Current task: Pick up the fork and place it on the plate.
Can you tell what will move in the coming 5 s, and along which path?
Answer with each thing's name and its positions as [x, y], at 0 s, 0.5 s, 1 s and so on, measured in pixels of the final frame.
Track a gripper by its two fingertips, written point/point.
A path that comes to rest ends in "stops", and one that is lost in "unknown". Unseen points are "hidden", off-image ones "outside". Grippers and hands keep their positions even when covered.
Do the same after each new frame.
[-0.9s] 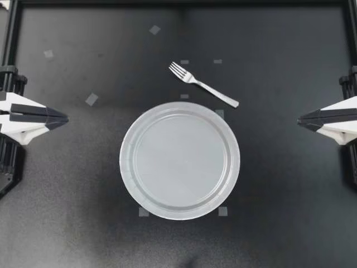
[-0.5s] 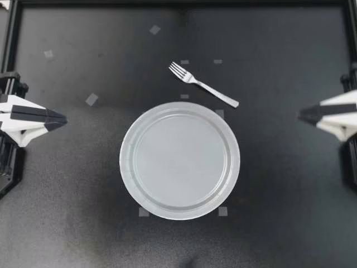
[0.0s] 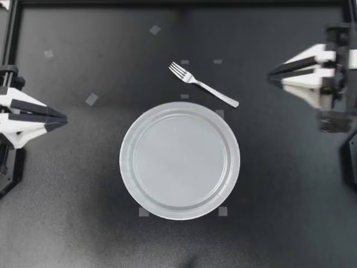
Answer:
silver fork: [203, 85] [203, 85] [203, 85] [203, 85] [203, 85] [192, 81] [132, 62] [120, 74] [126, 90] [125, 95] [123, 98]
robot's left gripper: [64, 113]/[62, 125] [75, 112]/[70, 147] [80, 119]/[77, 152] [80, 126]/[75, 159] [79, 131]/[73, 164] [79, 132]/[73, 165] [91, 104]/[91, 138] [130, 84]/[133, 124] [138, 93]/[139, 134] [139, 96]/[140, 133] [137, 111]/[137, 117]
robot's right gripper: [272, 81]/[275, 68] [215, 95]/[225, 72] [197, 96]/[208, 77] [201, 94]/[211, 77] [200, 90]/[210, 75] [204, 85]/[207, 80] [149, 27]/[151, 22] [126, 87]/[127, 81] [136, 84]/[137, 78] [132, 95]/[132, 89] [132, 99]/[134, 89]

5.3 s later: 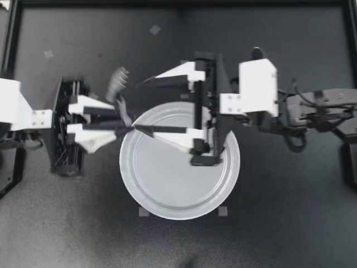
silver fork: [120, 100] [115, 131] [110, 161] [108, 179] [112, 179] [109, 180] [106, 181] stops
robot's left gripper: [129, 120]/[129, 126] [84, 188]/[84, 193] [77, 193]/[78, 198] [72, 195]/[73, 199] [77, 196]/[78, 200] [76, 189]/[83, 208] [93, 182]/[97, 204] [135, 141]/[125, 182] [113, 120]/[107, 158] stops
robot's right gripper: [141, 130]/[146, 75] [218, 126]/[223, 83] [218, 128]/[224, 85] [212, 130]/[219, 89] [212, 130]/[218, 90] [212, 130]/[218, 90] [210, 132]/[215, 90] [206, 138]/[209, 89] [208, 144]/[209, 100] stops

